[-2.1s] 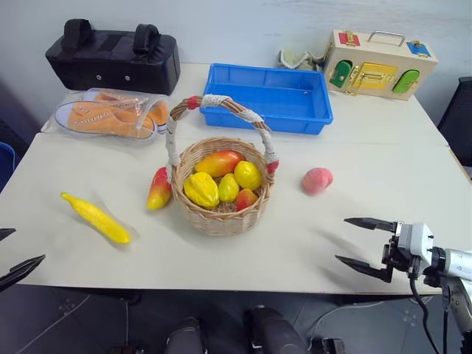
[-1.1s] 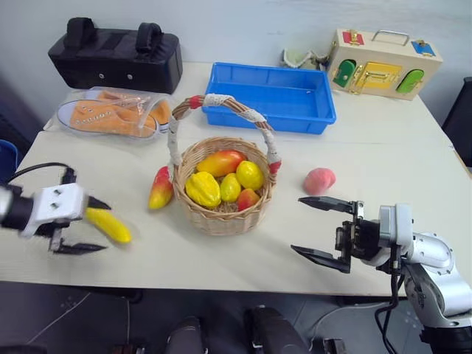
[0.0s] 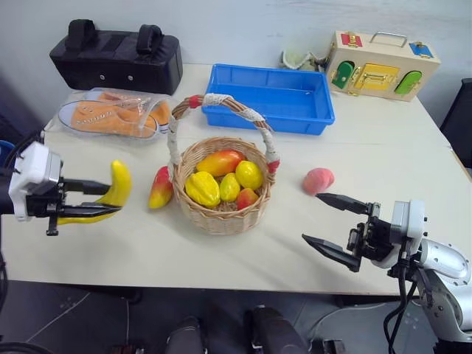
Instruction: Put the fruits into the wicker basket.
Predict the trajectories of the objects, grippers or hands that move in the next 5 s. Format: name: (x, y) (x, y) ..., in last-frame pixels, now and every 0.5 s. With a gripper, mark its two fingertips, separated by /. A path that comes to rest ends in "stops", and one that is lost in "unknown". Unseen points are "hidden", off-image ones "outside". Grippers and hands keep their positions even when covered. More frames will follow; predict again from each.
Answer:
yellow banana: (105, 198) (212, 159) (230, 170) (218, 177) (220, 177) (227, 177) stops
red and yellow mango: (162, 188) (164, 187) (166, 187) (161, 188) (164, 187) (169, 184) (158, 186) (132, 190) (176, 189) (217, 191) (219, 196)
pink peach: (318, 181) (321, 182) (322, 182) (318, 181) (320, 183) (327, 186) (322, 184) stops
wicker basket: (223, 178) (226, 178) (232, 173) (223, 177) (226, 177) (234, 177) (229, 177) (232, 176) (231, 176) (229, 176) (227, 176)
left gripper: (116, 190)/(122, 208) (218, 150)/(220, 170) (227, 147)/(230, 176) (153, 162)/(164, 200) (68, 192)/(92, 215) (86, 198)/(109, 214) (157, 181)/(173, 194) (133, 186)/(144, 205) (176, 181)/(182, 207) (209, 167)/(211, 202) (187, 160)/(190, 202)
right gripper: (316, 195)/(302, 235) (318, 188)/(300, 226) (316, 184)/(297, 222) (309, 178)/(294, 215) (308, 179)/(293, 218) (321, 179)/(301, 218) (325, 177)/(303, 214) (333, 176)/(310, 212) (342, 178)/(317, 212) (352, 183)/(325, 213) (369, 193)/(339, 217)

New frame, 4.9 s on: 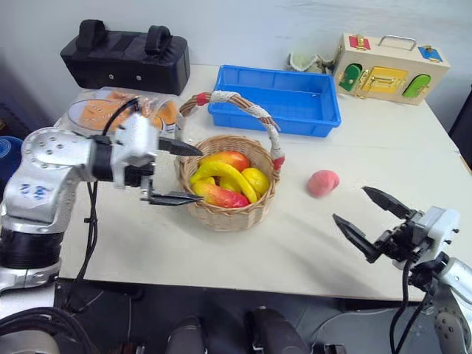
yellow banana: (225, 175) (220, 176) (219, 176) (218, 176) (214, 176) (213, 174) (218, 180) (254, 176) (254, 176) (265, 178) (260, 179)
red and yellow mango: (221, 196) (215, 196) (215, 197) (214, 198) (210, 198) (209, 198) (214, 207) (239, 194) (244, 197) (253, 198) (248, 201)
pink peach: (323, 183) (316, 181) (316, 181) (319, 180) (277, 188) (227, 175) (223, 187) (257, 178) (258, 182) (266, 181) (260, 182)
wicker basket: (229, 176) (222, 177) (221, 177) (221, 177) (215, 177) (214, 177) (221, 184) (261, 178) (262, 180) (271, 181) (265, 184)
left gripper: (204, 154)/(204, 198) (122, 184)/(135, 216) (153, 191)/(159, 230) (155, 196)/(163, 235) (154, 195)/(163, 233) (154, 196)/(164, 233) (156, 192)/(166, 229) (159, 188)/(168, 224) (162, 192)/(170, 227) (159, 186)/(166, 220) (162, 184)/(166, 217)
right gripper: (362, 187)/(333, 214) (399, 214)/(366, 230) (333, 153)/(310, 171) (319, 175)/(304, 187) (273, 177)/(262, 204) (223, 159)/(209, 190) (216, 165)/(206, 201) (250, 158)/(238, 199) (222, 167)/(218, 213) (337, 194)/(321, 232) (389, 206)/(363, 237)

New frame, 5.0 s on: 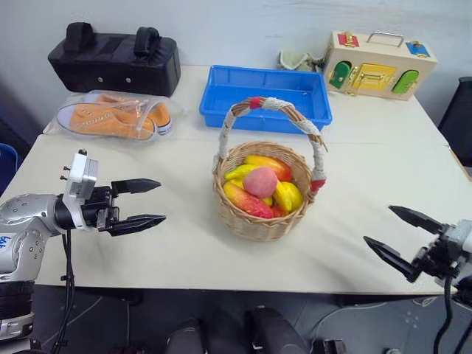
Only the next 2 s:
yellow banana: (260, 179) (263, 178) (293, 175) (403, 164) (397, 167)
red and yellow mango: (248, 201) (250, 201) (279, 192) (374, 163) (372, 166)
pink peach: (260, 182) (263, 182) (295, 178) (402, 160) (398, 164)
wicker basket: (265, 184) (267, 184) (299, 179) (401, 166) (396, 170)
left gripper: (162, 184)/(166, 217) (178, 185)/(181, 221) (180, 179)/(186, 214) (186, 166)/(193, 199) (184, 167)/(190, 199)
right gripper: (389, 206)/(363, 237) (309, 161)/(296, 189) (331, 168)/(326, 174) (439, 164)/(428, 167) (440, 172)/(418, 176)

